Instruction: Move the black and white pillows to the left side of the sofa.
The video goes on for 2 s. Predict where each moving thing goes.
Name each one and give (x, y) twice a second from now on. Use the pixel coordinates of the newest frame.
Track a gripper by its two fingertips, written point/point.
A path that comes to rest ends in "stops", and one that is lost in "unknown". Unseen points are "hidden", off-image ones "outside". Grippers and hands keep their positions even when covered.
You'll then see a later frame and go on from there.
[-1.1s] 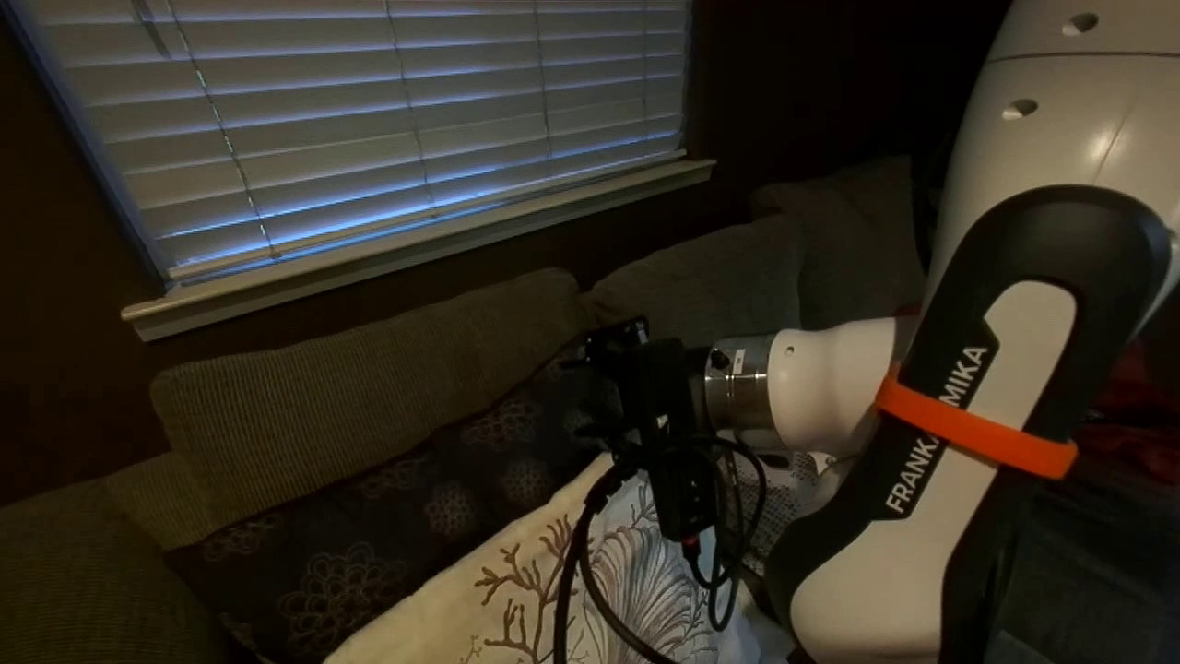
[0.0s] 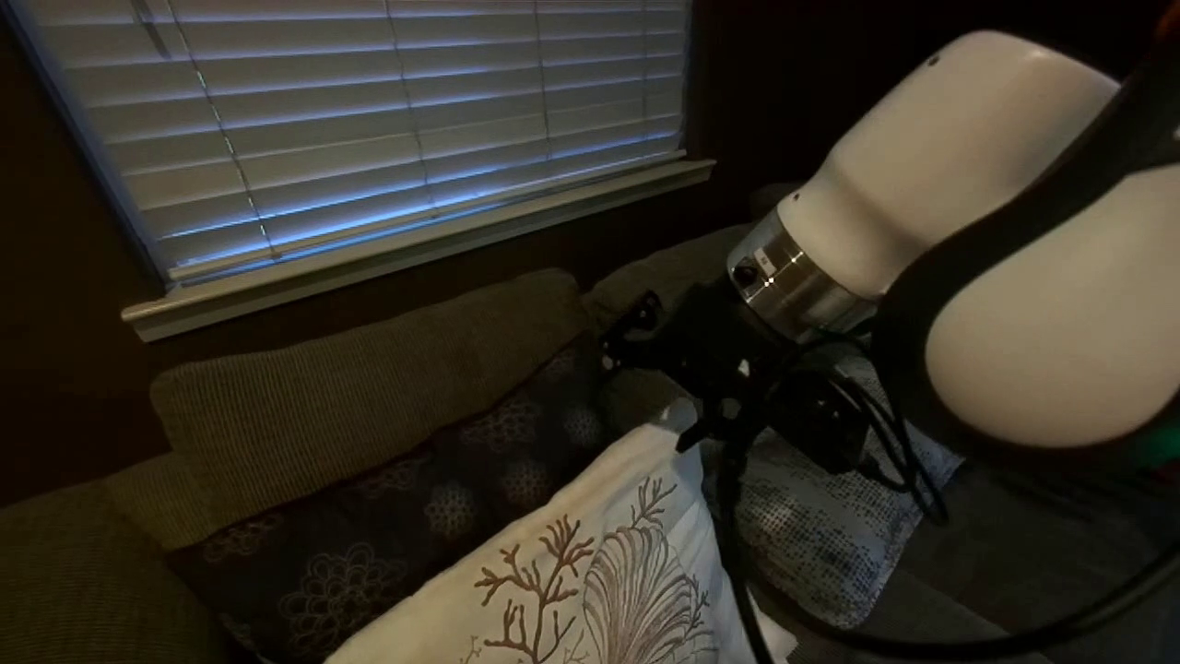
gripper: (673, 442)/(601, 386) (776, 392)/(694, 369) (777, 383)/(695, 367) (725, 361)/(645, 370) (695, 333)/(622, 356)

